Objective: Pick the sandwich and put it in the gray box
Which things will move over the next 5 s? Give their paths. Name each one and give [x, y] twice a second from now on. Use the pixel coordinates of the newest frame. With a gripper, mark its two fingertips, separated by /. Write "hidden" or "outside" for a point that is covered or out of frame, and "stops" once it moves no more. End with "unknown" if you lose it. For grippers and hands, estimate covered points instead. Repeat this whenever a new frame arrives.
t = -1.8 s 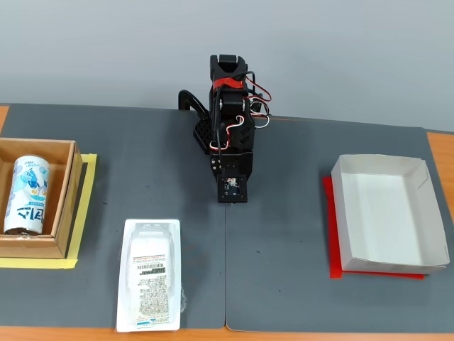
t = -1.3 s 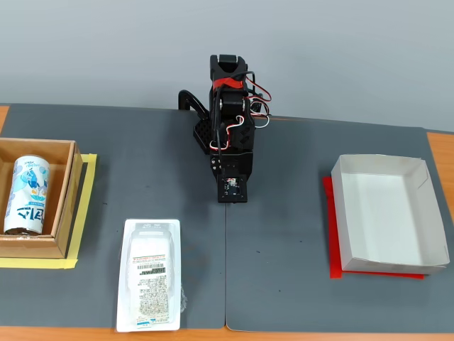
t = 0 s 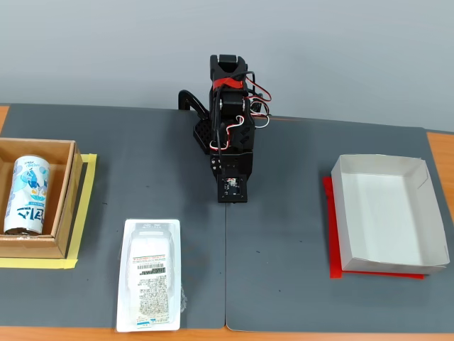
gripper: [230, 203]/[229, 203] [230, 203]/[229, 203] [230, 203]/[229, 203] [237, 200]/[236, 200] [240, 207]/[240, 207] [206, 221]/[206, 221] [172, 230]/[172, 230] [161, 241]/[161, 241] [160, 244]/[141, 243] [168, 242]/[125, 243] [168, 246]/[127, 249]

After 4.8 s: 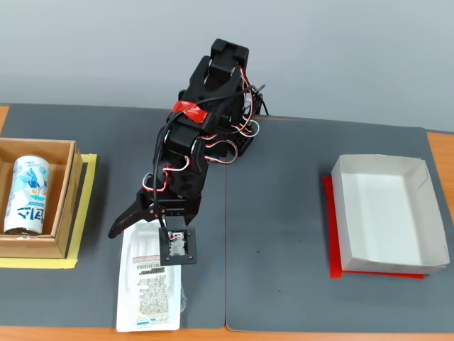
sandwich in white plastic package: [149, 275] [143, 277] [138, 277] [136, 276] [158, 276] [237, 270] [330, 243] [377, 221] [399, 220] [422, 218] [429, 212]
gripper: [168, 244]/[126, 246] [159, 255]/[117, 256] [156, 256]/[116, 257] [155, 256]/[145, 257] [162, 255]/[154, 256] [241, 244]/[233, 245] [322, 214]/[315, 217] [371, 182]/[366, 186] [390, 193]/[386, 198] [424, 190]/[421, 196] [429, 185]/[427, 191]

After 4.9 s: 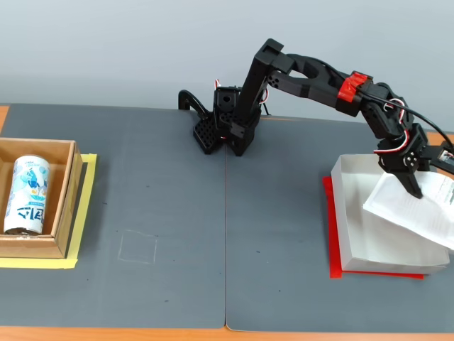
sandwich in white plastic package: [428, 212] [429, 211] [411, 220] [401, 220] stops
gripper: [428, 186]/[426, 192] [429, 185]/[427, 190] [426, 186]/[420, 203] [426, 187]/[419, 204] [418, 196]/[418, 196] [342, 214]/[342, 214] [261, 209]/[261, 209] [232, 204]/[232, 204] [222, 208]/[222, 208] stops

